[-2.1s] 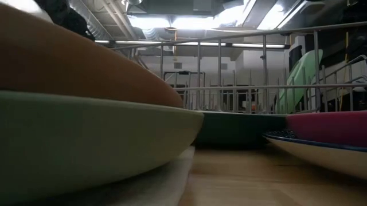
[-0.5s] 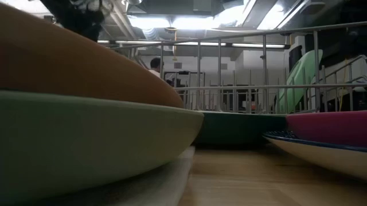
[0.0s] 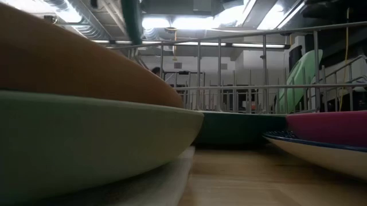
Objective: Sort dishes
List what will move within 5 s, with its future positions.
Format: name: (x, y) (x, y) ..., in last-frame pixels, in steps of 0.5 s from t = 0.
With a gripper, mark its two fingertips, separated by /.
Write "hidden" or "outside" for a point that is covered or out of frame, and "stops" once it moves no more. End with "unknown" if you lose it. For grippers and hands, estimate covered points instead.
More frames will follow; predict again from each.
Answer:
dark green plate: (131, 10) hidden hidden hidden hidden hidden hidden hidden hidden (237, 18) (246, 35)
left gripper: outside outside outside outside outside outside outside outside (229, 3)/(224, 10) (223, 14)/(219, 22) (219, 22)/(216, 31)
right gripper: (304, 9)/(304, 17) outside outside outside outside outside outside outside outside outside (248, 5)/(252, 9)

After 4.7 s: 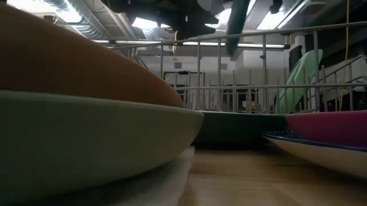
dark green plate: (237, 18) (251, 40) (261, 41) (272, 49) (270, 62) (270, 61) (269, 59) (267, 59) (268, 66) (268, 71) (269, 76)
right gripper: outside (250, 4)/(254, 9) (261, 5)/(265, 11) (279, 12)/(284, 19) (274, 29)/(279, 34) (273, 28)/(279, 34) (273, 27)/(279, 34) (271, 30)/(276, 37) (269, 36)/(273, 43) (270, 40)/(274, 46) (270, 43)/(275, 50)

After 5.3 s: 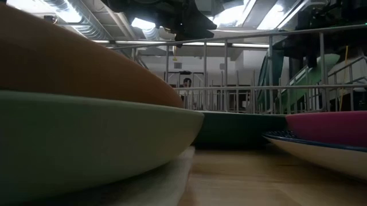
left gripper: (217, 26)/(214, 35) (217, 26)/(214, 35) (217, 26)/(214, 35) (217, 26)/(214, 35) (217, 26)/(214, 35) (217, 26)/(214, 35) (217, 26)/(214, 35) (217, 26)/(214, 35) (217, 26)/(214, 35) (219, 21)/(217, 29) (224, 7)/(222, 15)
right gripper: (271, 47)/(278, 54) (271, 47)/(278, 54) (271, 47)/(278, 54) (271, 47)/(277, 54) (270, 45)/(279, 53) (271, 39)/(284, 51) (272, 39)/(285, 52) (272, 39)/(284, 53) (272, 48)/(284, 61) (272, 53)/(284, 66) (272, 53)/(284, 66)

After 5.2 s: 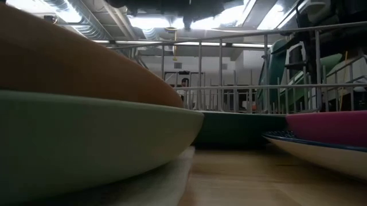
dark green plate: (274, 77) (273, 79) (272, 81) (274, 85) (276, 88) (277, 88) stops
light green plate: (306, 86) (306, 86) (306, 86) (304, 89) (299, 92) (299, 90) (300, 87) stops
wire dish rack: (243, 81) (244, 81) (245, 81) (248, 81) (254, 82) (256, 82) (252, 82) stops
left gripper: (227, 1)/(224, 10) (241, 1)/(236, 8) (245, 2)/(241, 12) (245, 2)/(241, 12) (245, 3)/(241, 12) (245, 3)/(241, 13) (245, 4)/(241, 14) (245, 4)/(241, 13) (244, 2)/(241, 11) outside outside
right gripper: (272, 53)/(284, 66) (272, 53)/(283, 66) (273, 54)/(282, 67) (277, 59)/(284, 69) (280, 63)/(288, 74) (281, 63)/(289, 74) (282, 66)/(292, 74) (281, 52)/(290, 62) (282, 29)/(292, 41) (284, 19)/(295, 30) (282, 22)/(293, 30)

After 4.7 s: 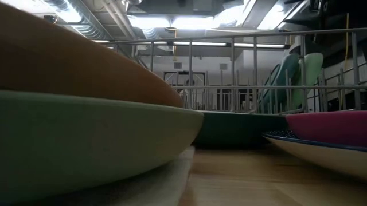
left gripper: outside outside outside (105, 46)/(95, 56) (91, 58)/(80, 65) (89, 62)/(77, 68) (85, 65)/(75, 70) (80, 69)/(72, 72) (72, 66)/(69, 68) (77, 64)/(75, 66) (85, 57)/(84, 58)
right gripper: (283, 21)/(295, 31) (282, 22)/(291, 30) (278, 15)/(280, 29) (273, 15)/(272, 31) (271, 18)/(270, 34) (271, 18)/(270, 34) (271, 18)/(270, 34) (271, 18)/(270, 34) (271, 18)/(270, 34) (272, 24)/(272, 41) (270, 30)/(271, 46)

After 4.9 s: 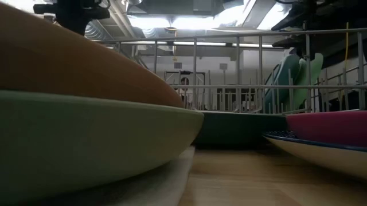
pale pink plate: hidden (119, 53) (143, 41) (157, 18) (160, 7) (155, 11) (157, 13) (160, 12) (174, 21) (188, 31) (212, 26)
wire dish rack: (256, 82) (256, 82) (256, 82) (256, 82) (256, 82) (256, 82) (256, 82) (256, 82) (256, 82) (248, 83) (239, 83)
left gripper: (83, 62)/(80, 63) (94, 40)/(96, 37) (120, 33)/(122, 29) (130, 27)/(132, 21) (129, 29)/(133, 21) (119, 37)/(126, 29) (118, 39)/(125, 31) (122, 39)/(128, 31) (133, 42)/(142, 34) (145, 50)/(156, 42) (151, 54)/(158, 46)
right gripper: (271, 29)/(272, 45) (266, 33)/(268, 48) (251, 18)/(246, 29) (246, 7)/(248, 11) (238, 0)/(244, 0) (224, 1)/(232, 5) (209, 5)/(214, 13) (205, 11)/(208, 19) (214, 7)/(216, 11) (220, 3)/(221, 6) (235, 0)/(237, 2)

